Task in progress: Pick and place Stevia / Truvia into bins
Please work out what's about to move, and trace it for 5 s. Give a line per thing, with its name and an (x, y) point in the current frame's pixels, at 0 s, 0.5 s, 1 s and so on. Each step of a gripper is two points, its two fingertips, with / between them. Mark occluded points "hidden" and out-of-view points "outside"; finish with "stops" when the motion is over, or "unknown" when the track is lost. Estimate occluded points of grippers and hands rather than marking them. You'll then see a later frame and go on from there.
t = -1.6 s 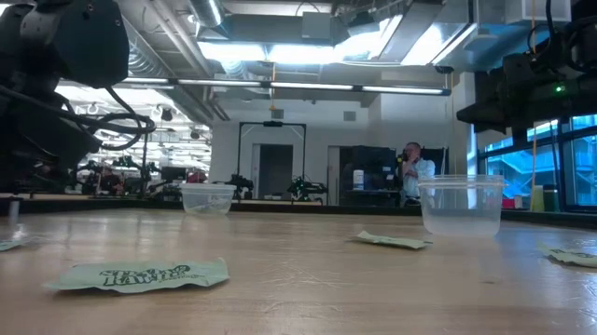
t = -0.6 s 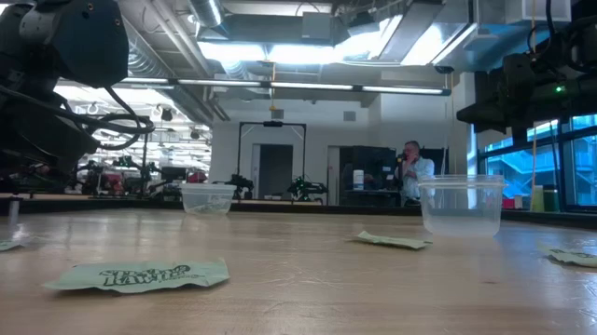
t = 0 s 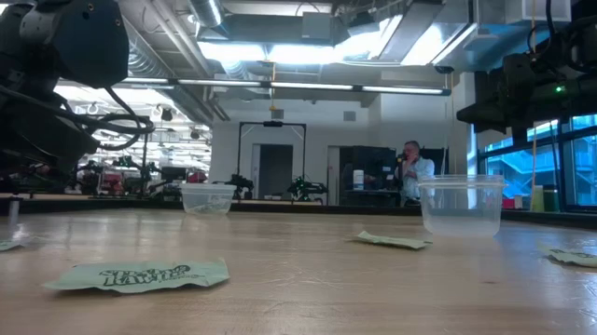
green Stevia packet: hidden hidden (189, 156) (196, 172) (203, 187) (208, 199) (209, 205) stops
robot's left gripper: outside (1, 189)/(1, 189) (195, 151)/(195, 151) (224, 156)/(224, 156) (212, 185)/(212, 185) (209, 179)/(212, 181) (229, 111)/(228, 108) (167, 118)/(152, 112) (62, 210)/(27, 207) (60, 215)/(7, 212) (57, 230)/(14, 230)

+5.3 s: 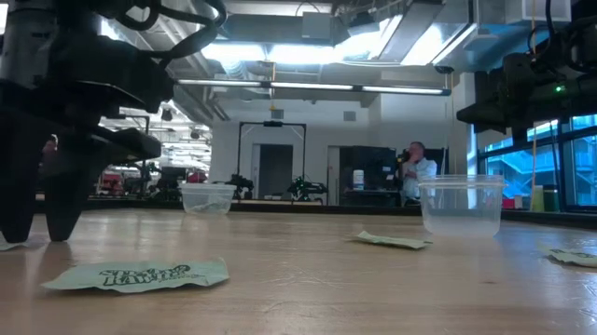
green Stevia packet: (7, 245) (11, 245) (14, 244) (15, 244) (8, 241) (81, 199) (191, 147) (206, 165) (208, 185) (206, 199) (206, 203)
robot's left gripper: (52, 241)/(13, 243) (47, 244)/(16, 245) (36, 246)/(7, 248) (34, 246)/(15, 248) (24, 246)/(23, 246) (115, 156)/(115, 156) (202, 131)/(202, 131) (215, 141)/(215, 141) (209, 182)/(209, 182) (208, 178)/(212, 178) (242, 119)/(240, 113)

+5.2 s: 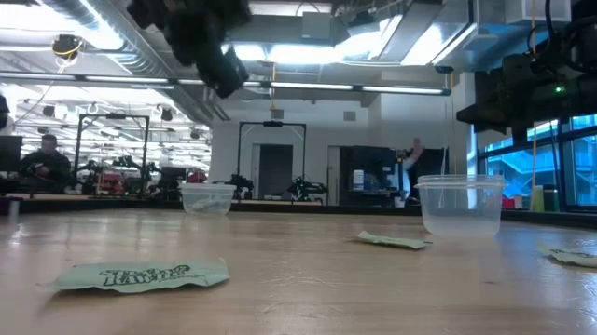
robot's left gripper: (238, 86)/(230, 75) (258, 107)/(237, 80) (243, 192)/(206, 165) (242, 238)/(206, 215) (234, 257)/(198, 237) (225, 279)/(191, 262) (213, 298)/(169, 295) (212, 299)/(185, 298) (208, 305)/(182, 306) (210, 305)/(203, 305) (197, 260)/(197, 260)

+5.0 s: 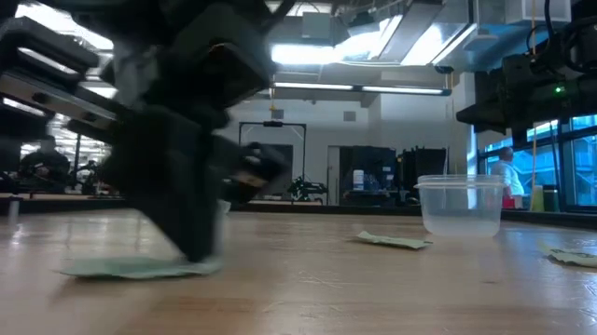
green Stevia packet: (142, 267) (202, 159) (230, 146) (218, 166) (211, 193) (210, 199) stops
robot's left gripper: (197, 260)/(197, 260) (220, 135)/(220, 135) (235, 129)/(235, 129) (221, 153)/(221, 153) (212, 185)/(212, 185) (213, 172)/(215, 171) (225, 80)/(226, 76) (209, 37)/(207, 30) (193, 72)/(190, 65) (189, 90)/(186, 84) (189, 91)/(186, 86)
robot's right gripper: (456, 117)/(456, 119) (456, 117)/(456, 119) (456, 117)/(456, 119) (456, 117)/(456, 119) (456, 117)/(456, 119) (456, 117)/(456, 119) (457, 76)/(457, 78) (416, 38)/(416, 38) (386, 50)/(385, 50) (507, 129)/(507, 129) (533, 132)/(517, 138)

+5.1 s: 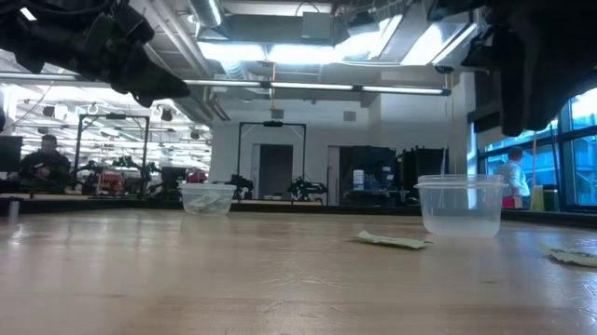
robot's left gripper: (189, 93)/(186, 88) (189, 93)/(186, 88) (186, 100)/(182, 95) (183, 106)/(180, 101) stops
robot's right gripper: (536, 129)/(514, 136) (569, 125)/(528, 135) (570, 179)/(526, 178) (569, 202)/(526, 194) (577, 223)/(535, 214) (562, 255)/(523, 242) (579, 266)/(537, 256) (571, 261)/(542, 254) (565, 259)/(547, 255) (565, 244)/(546, 241) (552, 239)/(548, 238)

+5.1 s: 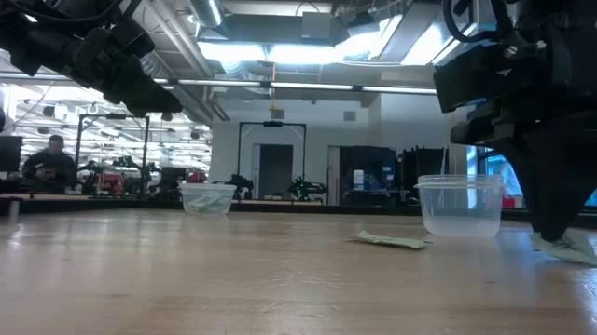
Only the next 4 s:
green Stevia packet: (567, 248) (467, 139) (367, 78) (267, 86) (218, 78) (213, 68) stops
robot's left gripper: (181, 109)/(178, 104) (183, 106)/(179, 102) (182, 96)/(176, 91) (186, 80)/(179, 74) (194, 78)/(190, 72) (204, 80)/(199, 73) (210, 76)/(205, 69) stops
robot's right gripper: (550, 238)/(549, 238) (520, 182)/(518, 182) (347, 58)/(347, 58) (243, 69)/(244, 69) (226, 72)/(226, 72) (225, 61)/(225, 61) stops

